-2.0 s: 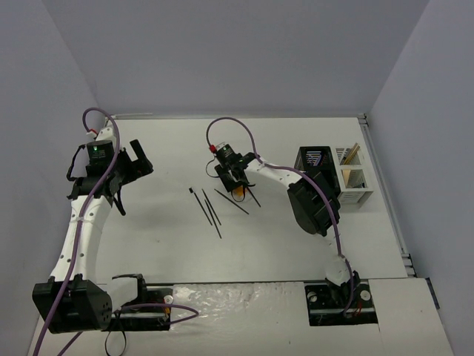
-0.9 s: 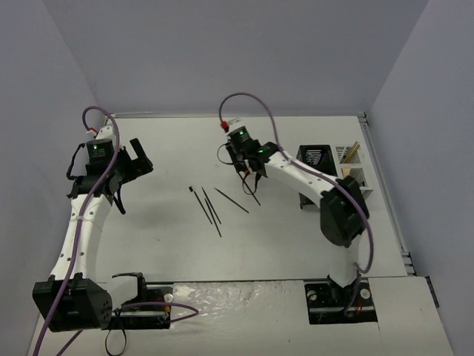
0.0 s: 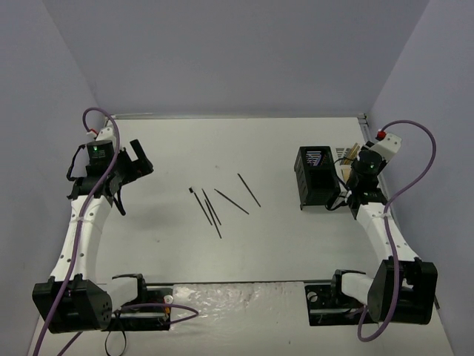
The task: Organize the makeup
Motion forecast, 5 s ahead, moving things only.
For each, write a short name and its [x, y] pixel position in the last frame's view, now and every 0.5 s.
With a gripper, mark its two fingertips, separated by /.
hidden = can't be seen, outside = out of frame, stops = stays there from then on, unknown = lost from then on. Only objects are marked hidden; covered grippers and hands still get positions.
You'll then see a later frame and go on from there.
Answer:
thin black makeup brush: [249, 191] [249, 191] [249, 191] [249, 191] [249, 191] [248, 191] [253, 189] [310, 150] [330, 157] [331, 158] hidden
robot's right gripper: [368, 155]/[375, 159] [357, 158]/[369, 163] [326, 139]/[347, 143] [249, 172]/[262, 167] [245, 183]/[252, 179] [242, 183]/[246, 181] [245, 181]/[246, 180] [307, 142]/[308, 142] [332, 153]/[334, 154] [339, 147]/[340, 147] [327, 156]/[337, 158]

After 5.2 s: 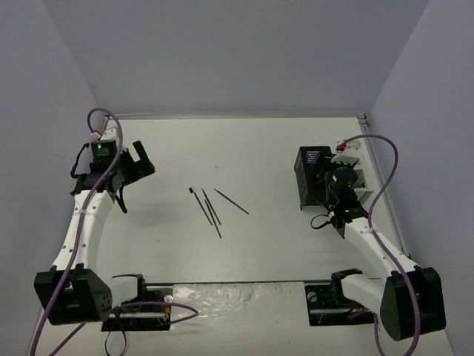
thin black makeup brush: [232, 202] [232, 202] [232, 202] [231, 202] [235, 202] [279, 174] [321, 154] [330, 153] hidden hidden [324, 163]
robot's right gripper: [319, 154]/[337, 156] [248, 159]/[263, 151] [228, 196]/[236, 188] [221, 200]/[226, 195] [225, 197]/[226, 196] [292, 147]/[293, 146] [330, 154]/[332, 154] [334, 148]/[336, 148] [322, 153]/[334, 155] [259, 148]/[273, 143] [214, 196]/[222, 191]

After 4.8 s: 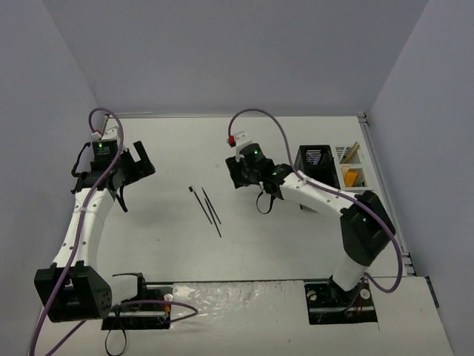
thin black makeup brush: [212, 207] [212, 207] [212, 207] [211, 207] [218, 206] [255, 188] [318, 155] [328, 151] hidden [326, 165] [326, 165]
robot's right gripper: [232, 179]/[243, 173] [210, 201]/[215, 197] [209, 199]/[213, 196] [206, 198]/[211, 196] [210, 197]/[211, 196] [255, 168]/[257, 168] [323, 149]/[325, 149] [333, 144]/[335, 144] [323, 153]/[331, 155] [285, 141]/[301, 139] [229, 198]/[239, 192]

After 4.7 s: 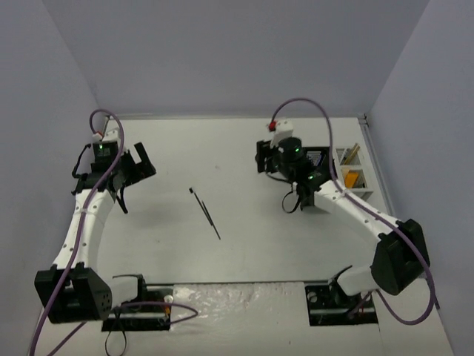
thin black makeup brush: [211, 220] [211, 220] [211, 220] [213, 219] [221, 217] [234, 214] [255, 199] [281, 178] [307, 156] hidden hidden
robot's right gripper: [257, 157]/[271, 153] [220, 207]/[230, 200] [212, 229]/[221, 221] [220, 227]/[223, 225] [242, 229]/[244, 227] [241, 222]/[247, 219] [233, 209]/[238, 206] [233, 204]/[235, 203] [284, 146]/[286, 146] [339, 143]/[341, 143] [332, 145]/[336, 146]

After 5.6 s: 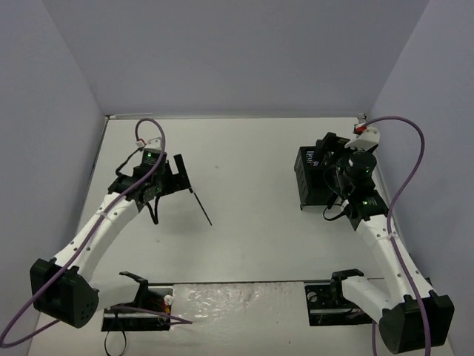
black eyebrow comb brush: [201, 206] [201, 206] [201, 206] [201, 206] [208, 197] [237, 180] [243, 179] [247, 179] [284, 168] [321, 157] hidden
robot's left gripper: [160, 189]/[187, 182] [189, 209]/[211, 202] [195, 213]/[206, 209] [202, 210]/[203, 210] [207, 203]/[209, 202] [235, 184]/[237, 185] [244, 186]/[245, 187] [245, 187]/[246, 188] [219, 182]/[245, 192] [153, 166]/[182, 162] [142, 173]/[173, 169]
robot's right gripper: [319, 141]/[346, 146] [313, 149]/[341, 155] [308, 154]/[336, 158] [307, 157]/[334, 160] [283, 165]/[305, 162] [247, 173]/[264, 167] [243, 170]/[255, 166] [248, 166]/[249, 166] [279, 156]/[281, 156] [335, 149]/[337, 149] [329, 156]/[331, 156]

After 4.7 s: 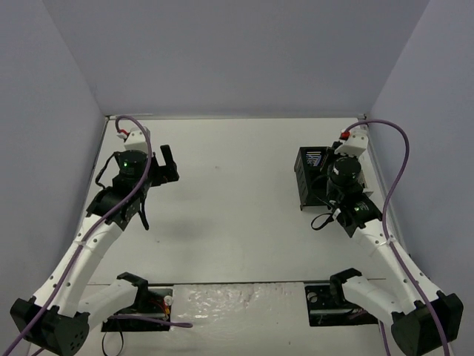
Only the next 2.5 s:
black eyebrow comb brush: [331, 154] hidden hidden [327, 165] stops
robot's left gripper: [146, 168]/[176, 164] [142, 173]/[172, 169] [141, 173]/[171, 170] [102, 168]/[138, 164] [95, 188]/[132, 184] [107, 189]/[142, 186]
robot's right gripper: [334, 149]/[336, 149] [327, 157]/[330, 158] [321, 152]/[352, 158] [375, 162]/[413, 174] [398, 202]/[439, 213] [382, 203]/[423, 211]

